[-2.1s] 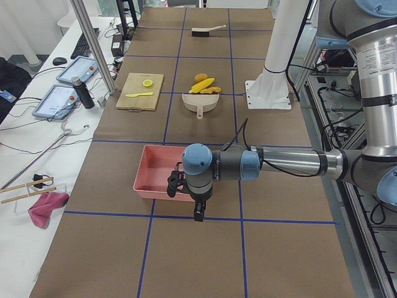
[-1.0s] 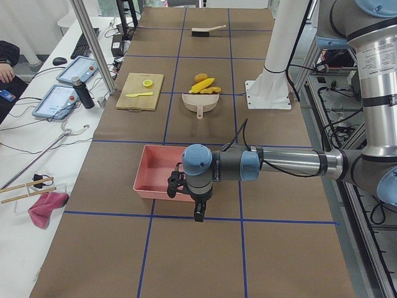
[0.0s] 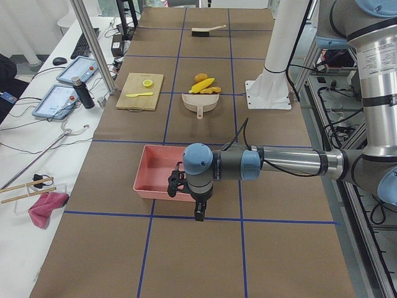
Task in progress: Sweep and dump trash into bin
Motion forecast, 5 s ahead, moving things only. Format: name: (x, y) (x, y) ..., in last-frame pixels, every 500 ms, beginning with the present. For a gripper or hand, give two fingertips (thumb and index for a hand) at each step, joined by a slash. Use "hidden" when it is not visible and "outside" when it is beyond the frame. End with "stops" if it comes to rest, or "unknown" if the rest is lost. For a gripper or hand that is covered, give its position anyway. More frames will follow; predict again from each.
hand brush with black bristles: (204, 31) (204, 31) (204, 31) (204, 31) (204, 31) (204, 31) (204, 31) (204, 31) (203, 40) (202, 50) (202, 59)
robot's left gripper: (201, 216)/(205, 194) (198, 209)/(203, 188) (189, 187)/(197, 169) (176, 147)/(190, 135) (177, 117)/(192, 110) (180, 108)/(195, 104) (180, 104)/(196, 103) (181, 100)/(197, 103) (182, 98)/(198, 101) (184, 102)/(199, 103) (189, 102)/(204, 103)
robot's right gripper: (213, 5)/(214, 1) (215, 11)/(215, 7) (213, 22)/(213, 18) (216, 27)/(216, 22) (218, 29)/(220, 23) (220, 29)/(221, 23) (221, 30)/(222, 26) (222, 30)/(222, 28) (222, 31)/(222, 30) (221, 44)/(221, 42) (220, 57)/(220, 55)

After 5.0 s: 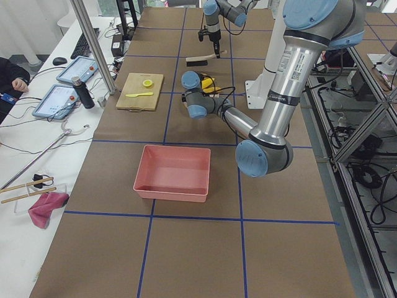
hand brush with black bristles: (202, 60) (204, 68) (207, 75) (208, 80) (209, 85) (210, 88) (211, 89) (206, 80) (200, 70) (194, 58) (190, 44)
yellow corn cob: (202, 85) (204, 86) (207, 86) (208, 91) (209, 95) stops
robot's left gripper: (190, 103)/(205, 103) (191, 108)/(206, 109) (193, 110)/(207, 110) (195, 110)/(209, 110) stops
robot's right gripper: (220, 58)/(221, 56) (225, 68)/(225, 65) (226, 74)/(226, 72) (226, 79)/(226, 77) (228, 84)/(228, 81) (229, 86)/(228, 84) (229, 87)/(229, 84) (228, 85)/(227, 82) (221, 73)/(222, 70) (213, 56)/(213, 54) (209, 40)/(209, 37)

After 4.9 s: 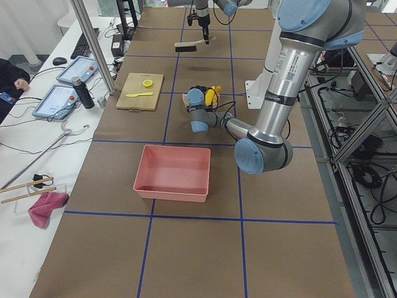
beige dustpan: (200, 103) (200, 102) (200, 100) (198, 98) (194, 95) (190, 93) (183, 96) (177, 99) (172, 107) (169, 122) (166, 143)
hand brush with black bristles: (190, 45) (191, 39) (191, 33) (193, 28) (196, 24) (200, 21) (202, 23) stops
yellow corn cob: (210, 97) (209, 96) (209, 94) (207, 91) (204, 88) (201, 85) hidden hidden hidden hidden hidden
brown potato: hidden hidden hidden hidden hidden (184, 93) (178, 95) (172, 97) (167, 105) (164, 121) (161, 141)
tan ginger root: (216, 94) (216, 93) (216, 91) (214, 89) (211, 87) (207, 85) hidden hidden hidden hidden hidden
robot's left gripper: (195, 112)/(208, 111) (197, 112)/(205, 112) (198, 112)/(204, 112) (198, 112)/(203, 112) (196, 111)/(202, 111) (189, 106)/(194, 106) (183, 107)/(189, 107) (180, 111)/(186, 111) (174, 115)/(180, 114) (171, 135)/(177, 135) (168, 158)/(175, 158)
robot's right gripper: (210, 42)/(210, 40) (210, 29)/(209, 27) (210, 26)/(210, 24) (209, 24)/(209, 22) (212, 21)/(212, 19) (218, 16)/(218, 14) (221, 18)/(221, 16) (223, 20)/(223, 19) stops

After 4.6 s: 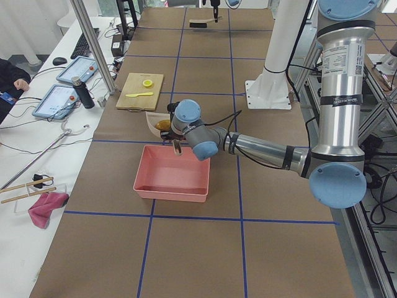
beige dustpan: (169, 126) (165, 149) (160, 163) (155, 171) (152, 169) (149, 165) (145, 161) (144, 158) (144, 155) (151, 138) (160, 120)
brown potato: (164, 125) (161, 146) (159, 160) (157, 168) hidden hidden hidden hidden hidden hidden (151, 169)
person's hand: (25, 86)/(20, 89) (25, 86)/(20, 89) (25, 86)/(20, 89) (25, 86)/(20, 89) (21, 83)/(17, 87) (17, 80)/(13, 85) (12, 77)/(9, 82) outside outside outside outside
robot's left gripper: (170, 141)/(177, 141) (167, 164)/(174, 164) (160, 188)/(167, 189) (156, 190)/(163, 192) (150, 184)/(157, 188) (147, 182)/(154, 187) (144, 177)/(150, 183) (143, 175)/(149, 181) (144, 172)/(150, 177) (151, 155)/(158, 159) (160, 134)/(166, 136)
robot's right gripper: (219, 21)/(220, 19) (221, 22)/(221, 21) (222, 25)/(222, 24) (222, 26)/(222, 24) (222, 26)/(222, 24) (220, 24)/(220, 19) (218, 17)/(218, 13) (216, 6)/(215, 1) (214, 1)/outside stops

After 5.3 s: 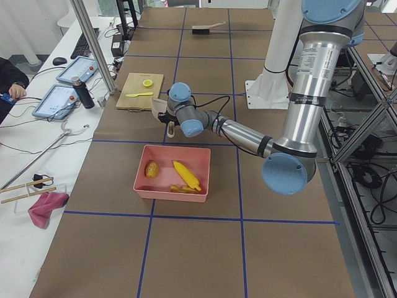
beige dustpan: (166, 112) (180, 105) (186, 104) (191, 103) (196, 103) (200, 102) stops
robot's left gripper: (168, 125)/(174, 126) (182, 115)/(187, 115) (191, 113)/(196, 114) (191, 112)/(196, 112) (193, 109)/(199, 109) (199, 111)/(204, 111) (200, 112)/(206, 112) stops

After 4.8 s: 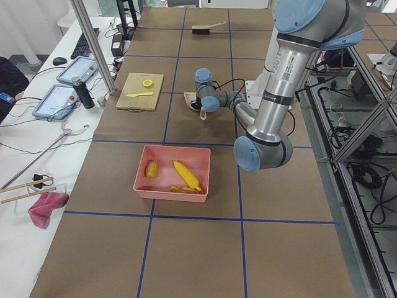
robot's left gripper: (201, 112)/(206, 112) (197, 110)/(210, 110) (197, 105)/(212, 105) (193, 100)/(208, 100) (181, 104)/(196, 104) (176, 109)/(190, 108) (164, 110)/(178, 109) (155, 122)/(170, 116) (150, 137)/(162, 125) (156, 183)/(165, 166) (184, 221)/(189, 198)

